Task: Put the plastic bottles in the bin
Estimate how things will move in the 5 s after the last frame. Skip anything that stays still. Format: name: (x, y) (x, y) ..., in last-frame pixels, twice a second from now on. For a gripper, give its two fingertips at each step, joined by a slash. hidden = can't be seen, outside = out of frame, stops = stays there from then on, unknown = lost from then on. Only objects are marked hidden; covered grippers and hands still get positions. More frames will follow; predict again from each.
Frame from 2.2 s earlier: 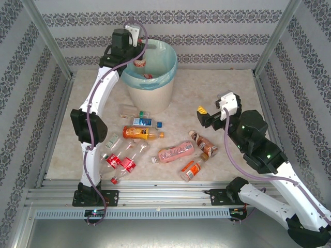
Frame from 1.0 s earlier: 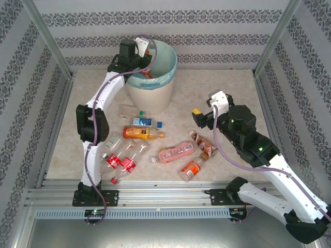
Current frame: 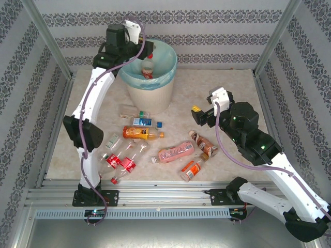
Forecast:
clear cola bottle with red cap: (130, 161) (130, 161) (130, 161) (130, 161) (130, 161) (130, 161) (130, 161) (131, 161) (131, 161) (133, 155) (150, 136)
robot's left gripper: (144, 42)/(152, 44) (149, 48)/(149, 48) (150, 57)/(150, 57) (144, 45)/(151, 46) (130, 75)/(140, 78) (110, 120)/(122, 120) (95, 124)/(108, 122) (92, 122)/(105, 120) (94, 122)/(107, 120) (95, 108)/(109, 108) (111, 89)/(124, 95)
robot's right gripper: (195, 106)/(215, 94) (193, 107)/(213, 95) (190, 108)/(209, 97) (188, 108)/(206, 97) (163, 138)/(172, 122) (145, 164)/(141, 147) (135, 164)/(129, 150) (137, 165)/(130, 153) (140, 165)/(134, 156) (142, 157)/(138, 149) (154, 140)/(154, 131)

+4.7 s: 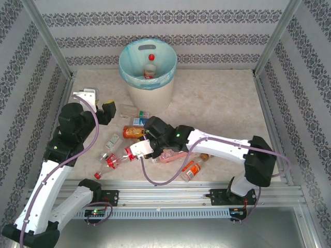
clear cola bottle with red cap: (134, 151) (161, 125) (174, 113) (177, 112) (175, 103) (172, 89) (164, 69) (153, 50) (156, 59) (158, 63) (159, 66)
robot's left gripper: (98, 99)/(112, 101) (121, 88)/(132, 95) (148, 90)/(154, 97) (163, 92)/(166, 96) (164, 92)/(166, 95) (158, 82)/(161, 84) (145, 50)/(150, 52) (137, 29)/(143, 30) (151, 42)/(156, 43) (158, 52)/(162, 54) (154, 50)/(159, 51)
robot's right gripper: (143, 152)/(140, 144) (165, 133)/(168, 124) (178, 121)/(184, 113) (178, 123)/(183, 116) (176, 124)/(182, 116) (176, 126)/(190, 110) (186, 119)/(203, 104) (187, 118)/(203, 103) (185, 119)/(201, 105) (184, 120)/(200, 105) (182, 120)/(198, 105)

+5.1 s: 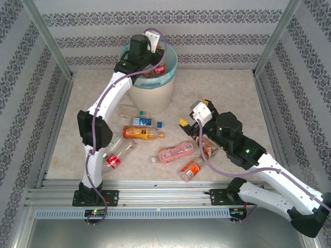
clear cola bottle with red cap: (146, 72) (145, 71) (143, 71) (141, 71) (141, 71) (140, 70) (140, 71) (141, 70) (141, 70) (139, 71) (138, 73)
clear cola bottle with red cap: (160, 67) (157, 66) (155, 65) (153, 65) (155, 66) (152, 65) (137, 56) (129, 56) (131, 56) (142, 60) (150, 69)
robot's left gripper: (155, 50)/(160, 51) (159, 51)/(163, 53) (155, 48)/(160, 49) (149, 46)/(154, 47) (153, 48)/(158, 49) (152, 48)/(156, 50) (128, 33)/(133, 34) (122, 35)/(127, 35) (123, 37)/(128, 37) (137, 35)/(141, 36) (150, 54)/(154, 55)
robot's right gripper: (182, 118)/(197, 104) (180, 119)/(195, 104) (178, 119)/(193, 104) (179, 119)/(193, 105) (177, 119)/(191, 105) (176, 120)/(190, 106) (176, 121)/(189, 107) (174, 123)/(187, 108) (174, 123)/(186, 109) (173, 124)/(185, 110) (172, 124)/(184, 110)

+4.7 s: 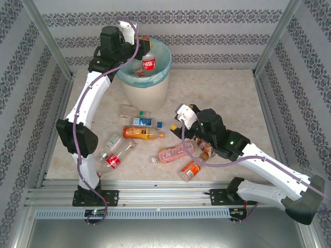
clear cola bottle with red cap: (148, 63) (150, 73) (151, 79) (151, 79) hidden hidden (151, 79) stops
clear cola bottle with red cap: (116, 159) (119, 161) (121, 164) (122, 165) (122, 165) (122, 165) (122, 165) (123, 165) (123, 165) (125, 154) (149, 125)
robot's left gripper: (145, 41)/(149, 42) (151, 64)/(154, 65) (149, 61)/(158, 64) (134, 35)/(149, 41) (158, 84)/(169, 95) (137, 124)/(150, 131) (96, 124)/(114, 123) (88, 127)/(105, 125) (89, 126)/(107, 125) (80, 104)/(100, 104) (126, 80)/(142, 89)
robot's right gripper: (172, 124)/(184, 110) (172, 125)/(184, 111) (169, 124)/(181, 110) (172, 121)/(184, 108) (196, 131)/(212, 126) (166, 156)/(175, 142) (128, 161)/(125, 145) (127, 171)/(121, 158) (131, 171)/(126, 161) (131, 162)/(127, 153) (155, 131)/(158, 122)

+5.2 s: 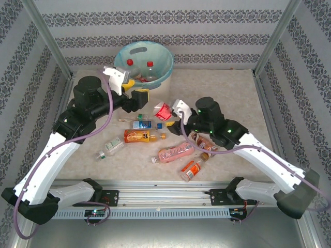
clear cola bottle with red cap: (151, 79) (151, 79) (151, 79) (151, 79) (151, 79) (152, 79) (154, 79) (155, 79) (157, 79) (159, 80) (159, 81)
clear cola bottle with red cap: (163, 112) (169, 107) (158, 78) (147, 48) (132, 32) (138, 48) (143, 60) (146, 63) (148, 67) (148, 68) (144, 69)
robot's left gripper: (135, 82)/(148, 91) (150, 84)/(156, 87) (153, 83)/(154, 84) (138, 44)/(141, 45) (113, 12)/(118, 12) (126, 34)/(130, 35) (135, 47)/(138, 48) (137, 48)/(140, 49) (141, 52)/(144, 53) (141, 54)/(144, 55) (133, 59)/(146, 64)
robot's right gripper: (166, 124)/(171, 116) (170, 121)/(174, 113) (169, 122)/(177, 110) (182, 110)/(199, 96) (185, 108)/(203, 95) (185, 109)/(202, 96) (184, 110)/(201, 97) (181, 110)/(198, 98) stops

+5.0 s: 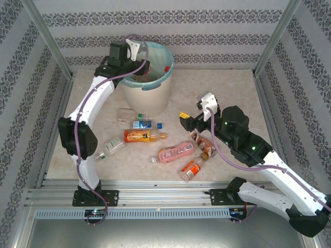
pink bottle with white cap: (174, 152) (174, 152) (174, 152) (174, 152) (174, 153) (172, 149) (171, 133) (172, 129) (172, 125) (172, 122) (170, 120)
robot's left gripper: (132, 59)/(146, 63) (126, 51)/(140, 55) (149, 90)/(159, 100) (145, 125)/(153, 141) (145, 133)/(151, 150) (141, 127)/(149, 145) (140, 106)/(152, 122) (156, 103)/(161, 112) (163, 110)/(164, 116) (163, 110)/(164, 113) (162, 108)/(163, 109)
robot's right gripper: (181, 112)/(198, 100) (179, 113)/(195, 101) (173, 147)/(181, 131) (174, 161)/(174, 144) (175, 162)/(174, 147) (174, 156)/(173, 147) (176, 137)/(178, 127) (174, 132)/(178, 124) (173, 132)/(176, 123) (172, 132)/(176, 123) (170, 132)/(174, 122)

